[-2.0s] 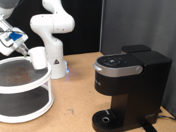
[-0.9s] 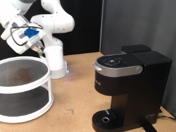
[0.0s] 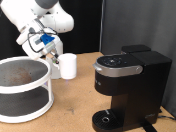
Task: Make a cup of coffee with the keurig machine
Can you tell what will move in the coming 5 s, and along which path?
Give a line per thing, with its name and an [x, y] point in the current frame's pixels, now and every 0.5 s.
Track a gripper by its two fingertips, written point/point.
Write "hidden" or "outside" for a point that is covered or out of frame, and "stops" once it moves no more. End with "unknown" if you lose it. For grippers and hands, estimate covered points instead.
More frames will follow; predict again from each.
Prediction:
white mug: [67, 66] [73, 82] [76, 92] [81, 99] [90, 103] [100, 106] [106, 110] stops
robot gripper: [56, 61]/[58, 58] [62, 75]/[65, 72] [65, 85]/[68, 82] [70, 92]/[73, 89] [79, 97]/[81, 94] [89, 100]/[91, 97] [95, 104]/[98, 101] [95, 106]/[98, 100] [88, 106]/[94, 94] [80, 96]/[85, 84] [83, 87]/[86, 75]

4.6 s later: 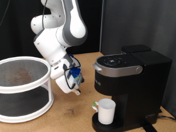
robot gripper: [79, 94]/[83, 82] [84, 85]/[87, 73] [89, 74]/[91, 63] [93, 58]/[94, 49] [96, 42]/[98, 35] [99, 32]/[100, 28] [108, 28]/[101, 29] [112, 30]/[104, 30] [119, 33]/[107, 30] [123, 42]/[110, 37] [123, 48]/[109, 43]

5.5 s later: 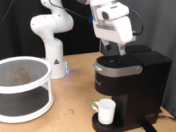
robot gripper: [123, 55]/[109, 49] [125, 52]/[111, 47] [123, 50]/[110, 45] [121, 49]/[107, 43] [118, 48]/[105, 42] [116, 49]/[101, 44] [119, 50]/[103, 46] [121, 53]/[105, 50] [124, 55]/[107, 54] [129, 60]/[112, 58] [130, 63]/[113, 60]

